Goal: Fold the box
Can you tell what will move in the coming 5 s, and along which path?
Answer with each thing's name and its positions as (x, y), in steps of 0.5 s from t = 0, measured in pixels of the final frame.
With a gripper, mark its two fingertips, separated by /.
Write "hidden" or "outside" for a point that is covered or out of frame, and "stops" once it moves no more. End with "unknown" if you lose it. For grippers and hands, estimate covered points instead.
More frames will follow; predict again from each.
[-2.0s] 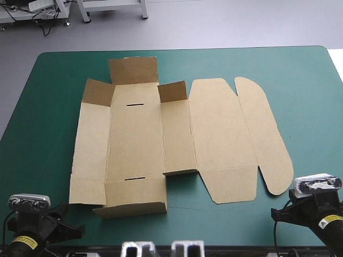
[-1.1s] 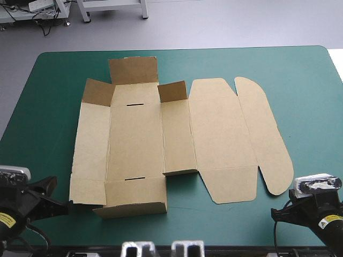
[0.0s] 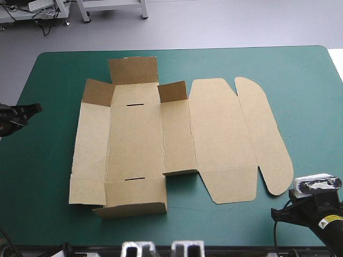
brown cardboard box: (173, 139) (173, 139) (173, 139) (173, 139) (173, 139) (174, 139) (168, 134) (165, 136) (178, 151) (190, 164) (198, 167)
left gripper: (39, 104)/(42, 110) (30, 109)/(33, 115) (55, 117)/(58, 130) (77, 146)/(72, 154) (92, 156)/(83, 163) (97, 158)/(91, 162) (90, 142)/(87, 144) (92, 119)/(91, 120) (120, 108)/(119, 107) (144, 100)/(144, 97) (154, 105)/(154, 102)
right gripper: (290, 203)/(294, 203) (290, 203)/(294, 203) (290, 203)/(294, 203) (290, 203)/(294, 203) (290, 203)/(294, 203) (290, 203)/(294, 203) (290, 203)/(294, 203) (290, 203)/(294, 203) (292, 202)/(295, 202) (293, 193)/(297, 193) (295, 147)/(298, 149)

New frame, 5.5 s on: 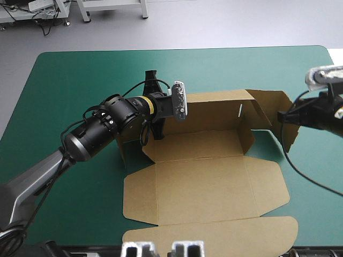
left gripper: (164, 110)/(164, 107) (164, 110)/(164, 107) (164, 110)/(164, 107) (164, 109)/(164, 107) (165, 111)/(165, 108) (167, 113)/(166, 110) (167, 113)/(167, 110) (168, 113)/(167, 110) (169, 113)/(168, 110) (171, 117)/(169, 111) (180, 126)/(168, 111)
right gripper: (296, 102)/(299, 104) (267, 73)/(268, 76) (261, 80)/(263, 83) (257, 94)/(258, 97) (254, 106)/(255, 109) (250, 121)/(251, 125) (243, 134)/(245, 138) (240, 137)/(242, 141) (240, 127)/(242, 131) (241, 121)/(243, 125) (241, 121)/(243, 125)

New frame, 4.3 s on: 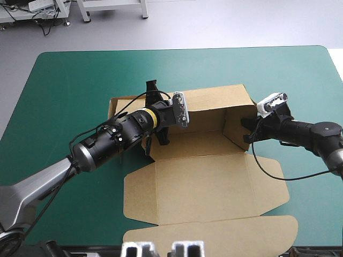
brown cardboard box: (201, 170) (201, 170) (204, 170) (209, 173) (211, 173) (206, 165) (201, 162) (196, 159) (191, 155) stops
left gripper: (169, 112)/(168, 110) (175, 123)/(170, 113) (187, 130)/(165, 108) (192, 136)/(162, 110) (182, 115)/(173, 106) (113, 86)/(115, 87) (67, 103)/(69, 107) (55, 117)/(57, 121) (60, 121)/(61, 125) stops
right gripper: (241, 121)/(243, 125) (241, 121)/(243, 125) (242, 121)/(244, 125) (242, 121)/(244, 125) (242, 121)/(244, 125) (244, 111)/(247, 115) (236, 104)/(239, 107) (228, 99)/(232, 101) (223, 94)/(227, 96) (226, 93)/(230, 95) (229, 96)/(234, 97)

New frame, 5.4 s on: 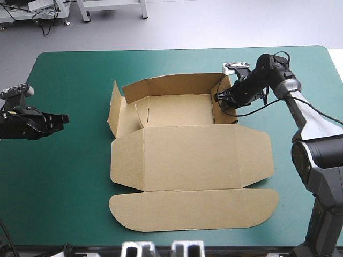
brown cardboard box: (190, 153) (193, 158) (192, 135) (189, 127) (189, 123) (194, 124) (197, 124) (197, 121) (196, 119) (200, 117) (203, 112)
left gripper: (62, 125)/(63, 128) (58, 117)/(59, 121) (62, 101)/(63, 105) (72, 89)/(73, 93) (85, 83)/(86, 87) (95, 80)/(97, 85) (102, 80)/(103, 84) (108, 81)/(109, 86) (113, 82)/(114, 87) (116, 82)/(117, 87) (117, 83)/(121, 90)
right gripper: (221, 106)/(232, 106) (224, 106)/(232, 105) (250, 74)/(256, 73) (260, 70)/(267, 69) (262, 67)/(269, 67) (258, 67)/(264, 66) (255, 66)/(262, 65) (254, 65)/(261, 65) (254, 64)/(260, 64) (254, 63)/(261, 62) (255, 61)/(262, 60)

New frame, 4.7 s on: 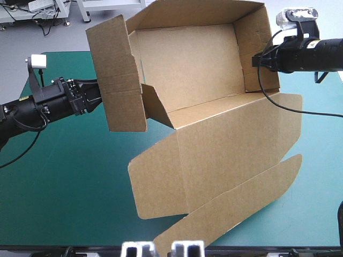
brown cardboard box: (203, 115) (204, 109) (209, 120) (208, 124) (202, 124) (197, 122) (198, 121) (201, 122) (202, 121) (205, 120) (192, 122)
left gripper: (117, 82)/(119, 87) (116, 83)/(123, 92) (91, 56)/(101, 63) (80, 53)/(88, 59) (79, 68)/(83, 73) (86, 72)/(87, 76) (98, 71)/(99, 76) (105, 71)/(106, 76) (115, 73)/(116, 77) (116, 73)/(118, 79) (116, 77)/(118, 83)
right gripper: (255, 62)/(261, 61) (256, 60)/(262, 59) (259, 65)/(265, 64) (262, 68)/(269, 67) (265, 70)/(271, 69) (263, 69)/(269, 68) (259, 66)/(266, 65) (258, 65)/(264, 64) (255, 65)/(262, 64) (252, 65)/(258, 64) (237, 66)/(243, 66)

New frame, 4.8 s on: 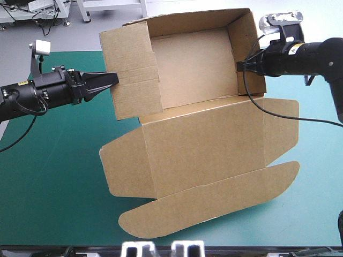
brown cardboard box: (196, 120) (182, 126) (168, 130) (166, 133) (161, 152) (169, 159) (175, 164) (175, 164) (175, 163) (175, 162) (187, 165)
left gripper: (116, 75)/(118, 81) (115, 83)/(117, 89) (107, 90)/(107, 96) (101, 91)/(101, 96) (109, 96)/(104, 100) (121, 103)/(115, 106) (132, 110)/(126, 113) (135, 117)/(127, 119) (117, 119)/(111, 120) (99, 121)/(94, 122) (82, 163)/(78, 163)
right gripper: (242, 66)/(249, 65) (224, 67)/(230, 67) (209, 72)/(216, 71) (204, 77)/(210, 76) (205, 94)/(212, 94) (208, 102)/(215, 102) (210, 108)/(217, 107) (207, 107)/(217, 106) (207, 107)/(217, 106) (207, 108)/(217, 106) (215, 105)/(223, 103)

